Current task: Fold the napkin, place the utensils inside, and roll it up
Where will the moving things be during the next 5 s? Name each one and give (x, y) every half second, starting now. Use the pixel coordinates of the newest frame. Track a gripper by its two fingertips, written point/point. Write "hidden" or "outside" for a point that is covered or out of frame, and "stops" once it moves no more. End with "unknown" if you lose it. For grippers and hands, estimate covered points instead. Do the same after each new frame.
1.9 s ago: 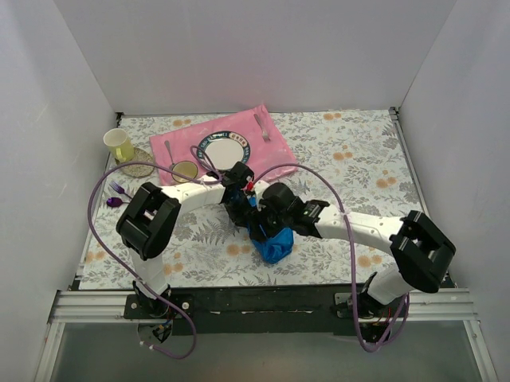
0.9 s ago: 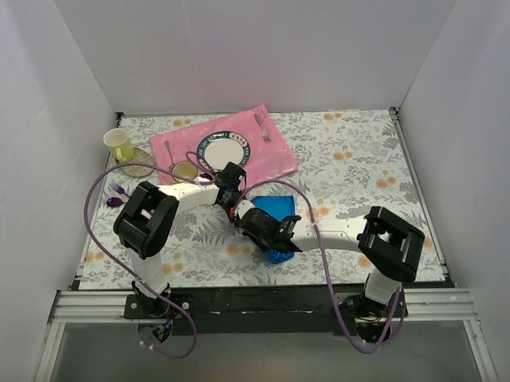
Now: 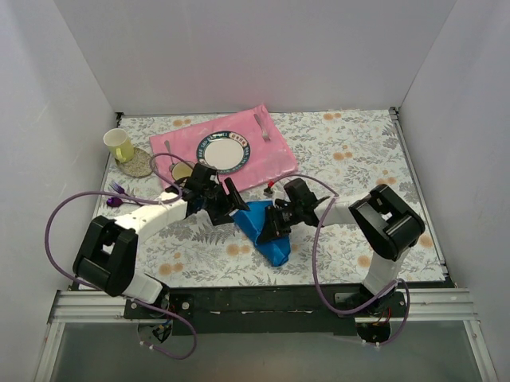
blue napkin: (265, 229) (269, 236) (270, 236) (272, 236) (272, 235) (270, 235) (269, 231) (272, 238) stops
robot's left gripper: (234, 220)/(249, 209) (245, 234)/(260, 225) (249, 232)/(256, 228) (252, 231)/(258, 228) (253, 231)/(259, 227) (248, 231)/(263, 221) (238, 227)/(256, 215) (253, 228)/(262, 222) stops
robot's right gripper: (258, 242)/(259, 242) (257, 245)/(258, 245) (259, 240)/(264, 239) (253, 244)/(266, 235) (255, 247)/(267, 236) (261, 242)/(264, 240) (260, 237)/(261, 237) (261, 242)/(262, 243) (261, 236)/(268, 235) stops

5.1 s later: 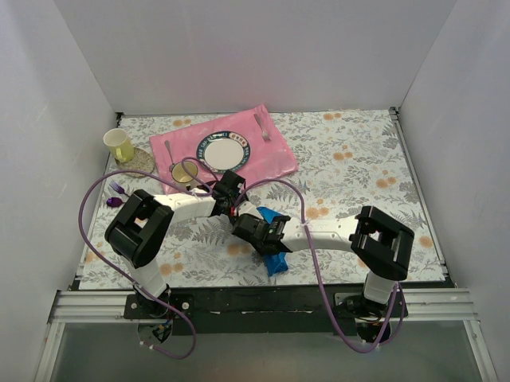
robot's left gripper: (254, 227)/(259, 224) (238, 229)/(257, 219) (244, 227)/(263, 217) (258, 221)/(266, 217) (259, 220)/(266, 217) (259, 221)/(265, 218) (253, 221)/(269, 214) (246, 222)/(265, 214) (258, 224)/(275, 217) (263, 223)/(270, 219) (263, 223)/(271, 219)
robot's right gripper: (263, 244)/(270, 239) (268, 236)/(270, 234) (268, 234)/(269, 233) (274, 235)/(275, 235) (274, 222)/(283, 217) (266, 237)/(279, 228) (270, 235)/(272, 234) (271, 232)/(272, 232) (272, 233)/(274, 233) (274, 221)/(284, 217) (267, 238)/(281, 227)

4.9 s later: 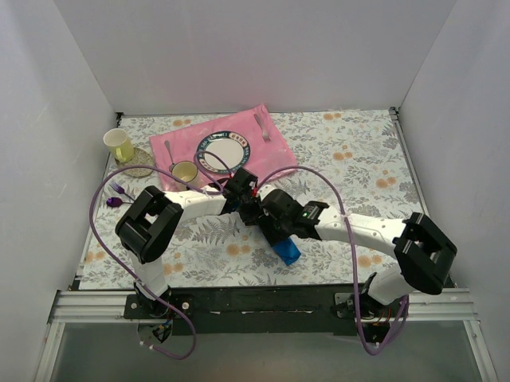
robot's left gripper: (263, 223)/(271, 219) (263, 223)/(271, 219) (257, 220)/(274, 211) (251, 218)/(268, 209) (259, 224)/(276, 215) (265, 220)/(272, 217) (265, 221)/(271, 217) (264, 221)/(272, 217) (253, 221)/(271, 213) (261, 220)/(279, 213) (266, 220)/(274, 217)
robot's right gripper: (268, 237)/(281, 227) (267, 236)/(280, 226) (271, 229)/(275, 226) (275, 225)/(278, 224) (275, 228)/(277, 228) (276, 228)/(281, 228) (270, 235)/(283, 227) (272, 235)/(281, 229) (277, 229)/(280, 228) (277, 234)/(278, 234) (276, 235)/(277, 236)

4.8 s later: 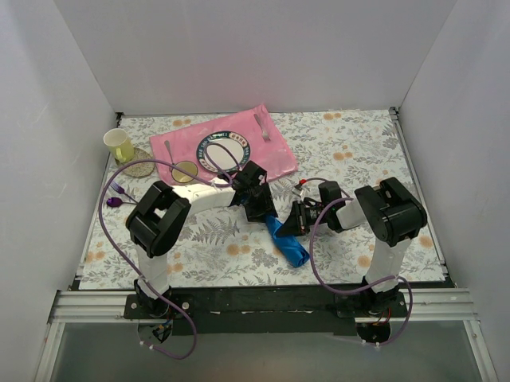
blue napkin: (286, 240) (280, 241) (277, 242) (276, 242) (278, 242) (279, 241) (281, 241) (282, 242) (283, 242) (283, 241) (284, 237)
robot's left gripper: (265, 221)/(277, 216) (266, 221)/(273, 218) (267, 221)/(273, 218) (266, 221)/(273, 218) (258, 224)/(273, 217) (250, 223)/(268, 213) (258, 224)/(272, 216) (259, 224)/(269, 219) (260, 224)/(269, 220) (260, 224)/(272, 218) (250, 224)/(270, 215)
robot's right gripper: (276, 234)/(276, 234) (278, 228)/(287, 226) (266, 237)/(282, 227) (265, 235)/(279, 228) (273, 235)/(279, 233) (267, 230)/(270, 229) (267, 237)/(269, 238) (272, 230)/(281, 228) (271, 244)/(284, 230) (282, 243)/(289, 236) (280, 236)/(283, 234)

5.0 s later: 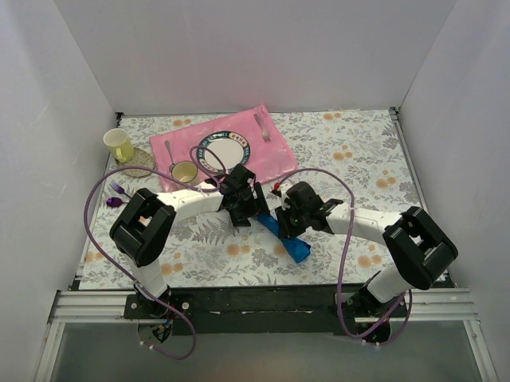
blue napkin: (284, 236) (283, 237) (283, 238) (283, 238) (283, 239) (284, 238) (288, 230) (288, 225) (302, 215) (335, 198) (350, 182)
robot's left gripper: (250, 224)/(270, 215) (257, 224)/(276, 216) (266, 222)/(275, 218) (267, 221)/(276, 218) (267, 222)/(276, 218) (267, 222)/(277, 218) (262, 218)/(280, 210) (243, 207)/(263, 199) (241, 206)/(261, 198) (245, 207)/(264, 200) (247, 208)/(268, 204)
robot's right gripper: (279, 235)/(282, 233) (276, 236)/(278, 236) (276, 236)/(280, 237) (272, 224)/(285, 217) (269, 235)/(284, 224) (275, 237)/(286, 229) (281, 230)/(286, 228) (284, 225)/(288, 223) (294, 217)/(298, 216) (335, 197)/(340, 199) (350, 180)/(354, 182)

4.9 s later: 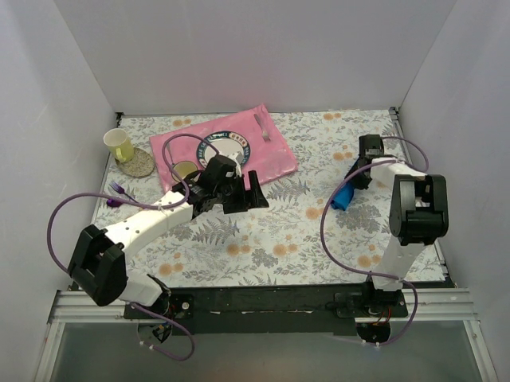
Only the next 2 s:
blue napkin: (350, 183) (351, 173) stops
robot's left gripper: (247, 208)/(267, 204) (245, 208)/(267, 206) (244, 208)/(267, 206) (244, 208)/(268, 206) (253, 191)/(277, 190)
robot's right gripper: (350, 183)/(354, 186) (349, 168)/(357, 175) (348, 170)/(361, 178) (344, 150)/(359, 156) (324, 153)/(349, 155)

